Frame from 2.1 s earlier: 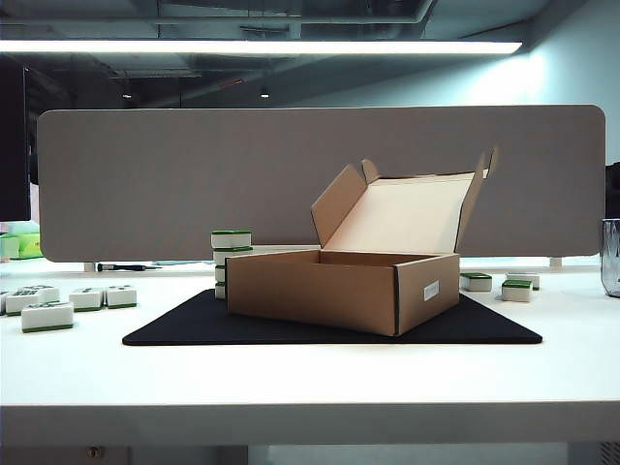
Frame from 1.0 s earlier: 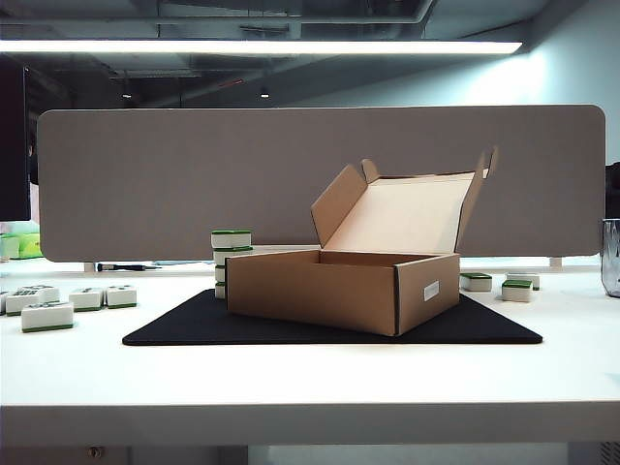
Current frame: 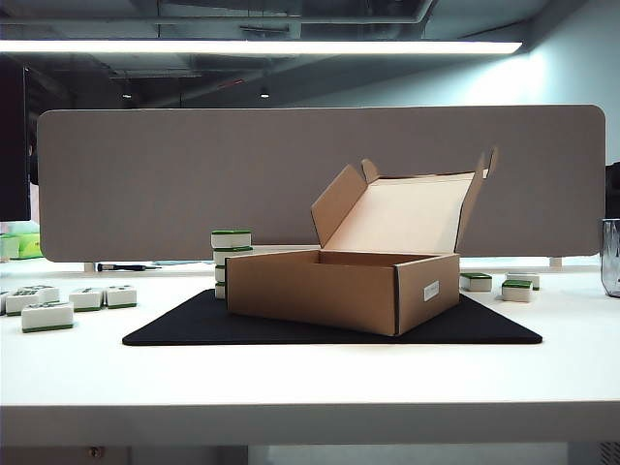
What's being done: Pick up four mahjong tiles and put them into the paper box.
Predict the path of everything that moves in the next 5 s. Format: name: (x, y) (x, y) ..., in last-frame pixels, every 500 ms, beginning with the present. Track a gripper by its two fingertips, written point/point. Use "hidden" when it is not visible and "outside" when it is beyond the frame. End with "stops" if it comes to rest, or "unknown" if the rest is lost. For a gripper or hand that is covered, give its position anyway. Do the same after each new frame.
robot's left gripper: outside outside outside outside outside (58, 67)/(60, 67) (149, 101)/(150, 100) (179, 125)/(180, 125) (213, 155)/(214, 154) (210, 191)/(236, 192) (201, 223)/(244, 224)

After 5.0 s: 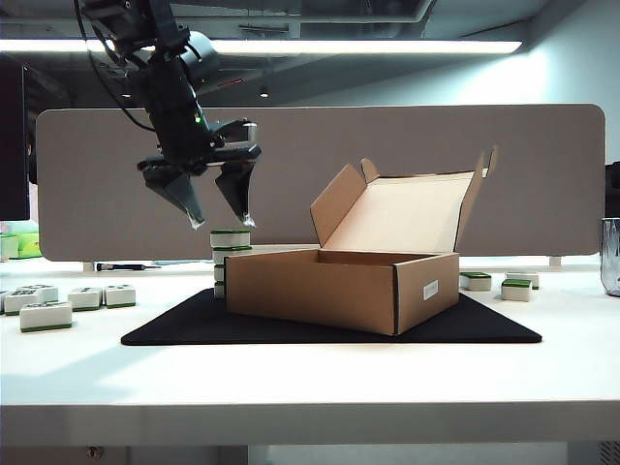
green and white mahjong tile: (231, 239) (231, 239) (231, 239) (231, 240) (234, 223) (305, 195) (320, 255) hidden hidden (321, 273) (321, 273)
green and white mahjong tile: (232, 256) (232, 256) (232, 256) (233, 257) (235, 239) (306, 213) hidden hidden hidden hidden hidden
robot's left gripper: (201, 224)/(243, 225) (210, 247)/(251, 248) (216, 258)/(250, 259) (224, 259)/(242, 259) (228, 237)/(245, 237) (292, 207)/(309, 206) (314, 275)/(332, 276) (314, 294)/(333, 295) (307, 296)/(337, 298) (312, 244)/(351, 243) (229, 205)/(266, 211)

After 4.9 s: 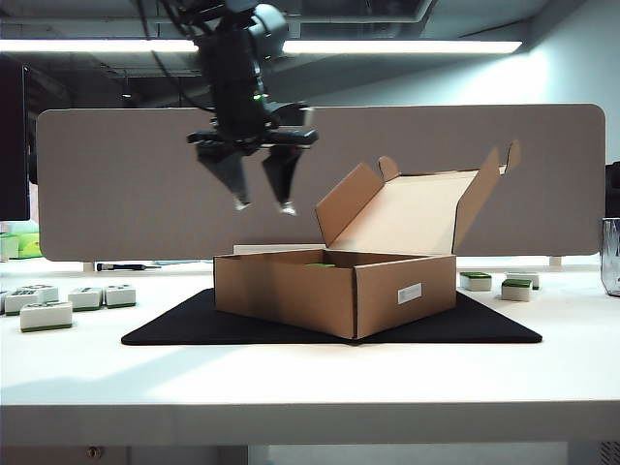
green and white mahjong tile: hidden hidden hidden (233, 273) (231, 270) (276, 182) (365, 214) hidden hidden hidden hidden
green and white mahjong tile: hidden hidden hidden (233, 290) (231, 287) (281, 199) (369, 232) hidden hidden hidden hidden
robot's left gripper: (246, 204)/(283, 210) (211, 226)/(248, 231) (217, 271)/(252, 278) (226, 289)/(247, 293) (226, 287)/(243, 290) (275, 202)/(292, 201) (369, 229)/(389, 228) (359, 300)/(379, 302) (358, 301)/(380, 303) (364, 305)/(399, 309) (339, 214)/(372, 217)

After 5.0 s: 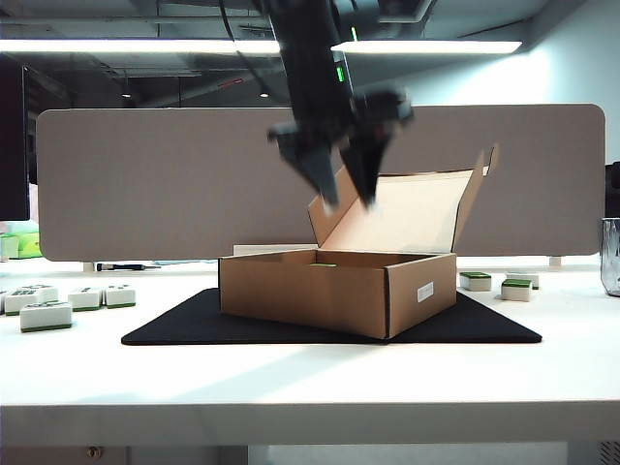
robot's left gripper: (338, 213)/(371, 215) (214, 53)/(232, 51) outside outside outside outside outside outside outside outside outside

